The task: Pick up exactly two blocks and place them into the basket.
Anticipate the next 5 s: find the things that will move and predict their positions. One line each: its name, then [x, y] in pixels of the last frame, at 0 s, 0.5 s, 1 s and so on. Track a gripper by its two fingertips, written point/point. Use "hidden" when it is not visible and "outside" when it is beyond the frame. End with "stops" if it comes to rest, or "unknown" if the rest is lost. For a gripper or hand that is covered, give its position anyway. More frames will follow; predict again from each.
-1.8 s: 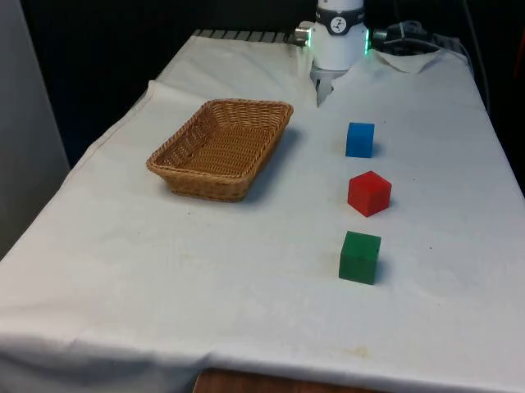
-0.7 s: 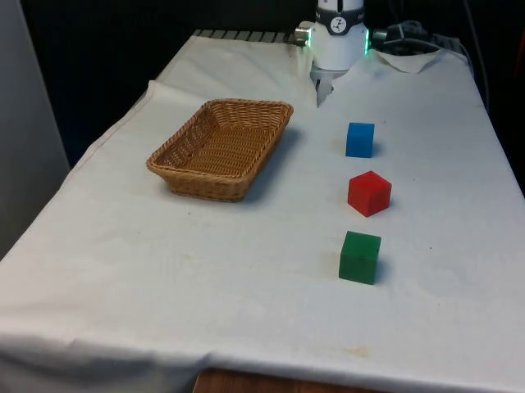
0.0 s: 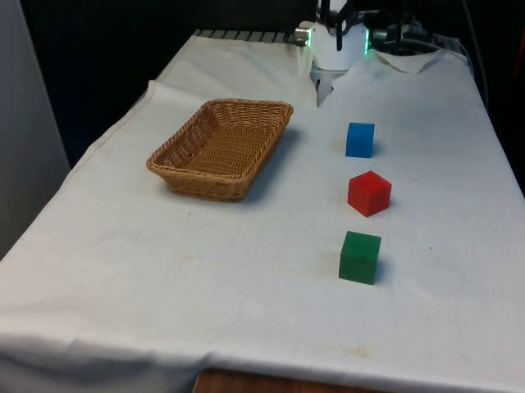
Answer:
blue block: [360, 140] [360, 140] [360, 140] [360, 140] [360, 140] [360, 138] [360, 133] [360, 127] [353, 112] [334, 97] [305, 94]
black robot gripper: [339, 50]/[398, 49] [337, 73]/[392, 74] [340, 96]/[392, 98] [342, 115]/[394, 117] [337, 126]/[387, 128] [338, 131]/[385, 134] [341, 131]/[381, 133] [343, 130]/[377, 131] [338, 117]/[369, 117] [318, 103]/[350, 102] [290, 100]/[322, 99]

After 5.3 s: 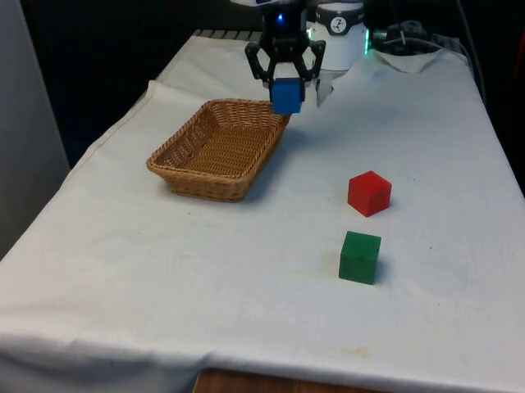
blue block: [286, 96] [258, 99] [250, 120] [251, 129] stops
black robot gripper: [272, 102]/[303, 101] [242, 105]/[273, 106] [235, 123]/[266, 125] [228, 120]/[272, 124] [223, 111]/[270, 116] [233, 99]/[282, 102] [253, 84]/[305, 83] [279, 83]/[334, 81] [304, 89]/[361, 87] [327, 100]/[386, 98] [343, 128]/[403, 128]

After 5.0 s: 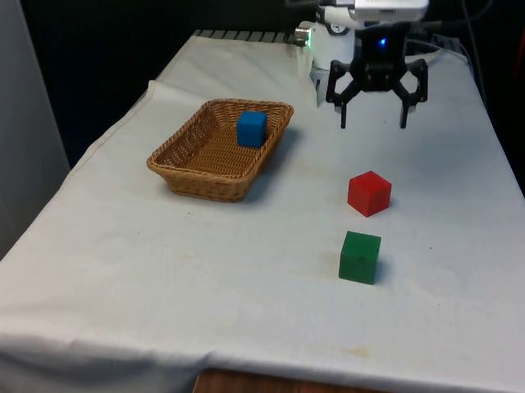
red block: [369, 193] [369, 193] [369, 193] [372, 194] [376, 194] [377, 186] [371, 157] [349, 137] [314, 126] [289, 121] [272, 125]
black robot gripper: [343, 128]/[403, 128] [345, 165]/[404, 166] [346, 183]/[404, 185] [350, 188]/[403, 191] [353, 194]/[401, 196] [354, 186]/[401, 188] [348, 157]/[396, 159] [325, 138]/[374, 139] [290, 126]/[339, 129] [266, 120]/[313, 124] [249, 122]/[294, 128]

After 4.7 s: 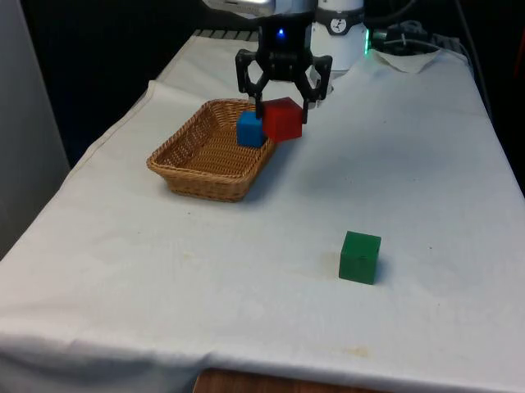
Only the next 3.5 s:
red block: [281, 120] [265, 128] [250, 136] [234, 145] [234, 150] stops
black robot gripper: [258, 118]/[304, 123] [243, 125]/[287, 131] [228, 133]/[270, 139] [213, 140]/[253, 147] [210, 138]/[257, 147] [213, 128]/[265, 137] [234, 111]/[287, 118] [252, 106]/[306, 113]

